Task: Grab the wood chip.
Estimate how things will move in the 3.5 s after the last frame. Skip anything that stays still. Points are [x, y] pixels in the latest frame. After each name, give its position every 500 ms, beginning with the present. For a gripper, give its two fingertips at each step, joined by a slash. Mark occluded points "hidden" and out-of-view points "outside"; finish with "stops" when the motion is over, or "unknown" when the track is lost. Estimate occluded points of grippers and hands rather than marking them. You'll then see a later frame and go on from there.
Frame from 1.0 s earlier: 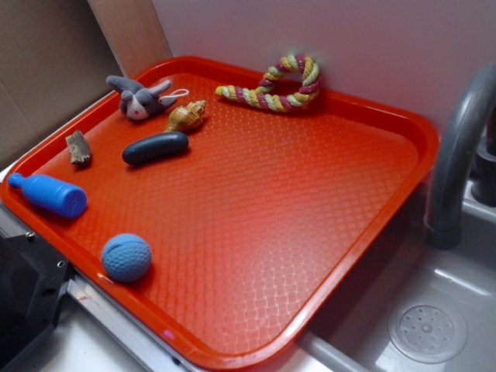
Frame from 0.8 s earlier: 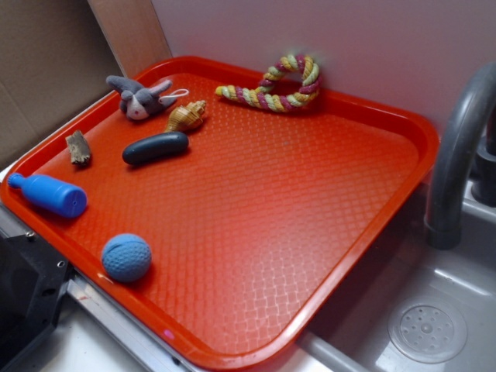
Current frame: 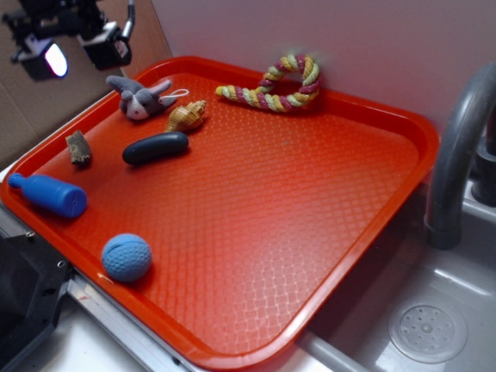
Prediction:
brown wood chip: [78, 148] [78, 148] [78, 148] [83, 146] [88, 143] [88, 141] [70, 142] [49, 105]
blue plastic bottle: [50, 195] [50, 195] [50, 195] [56, 189] [61, 184] [65, 181] [58, 188] [62, 184]
robot's right gripper: [56, 55]/[107, 48] [40, 122]/[92, 103] [46, 148]/[97, 138] [46, 149]/[97, 138] [63, 145]/[109, 133] [77, 138]/[104, 131] [75, 138]/[102, 131] [54, 106]/[81, 100]

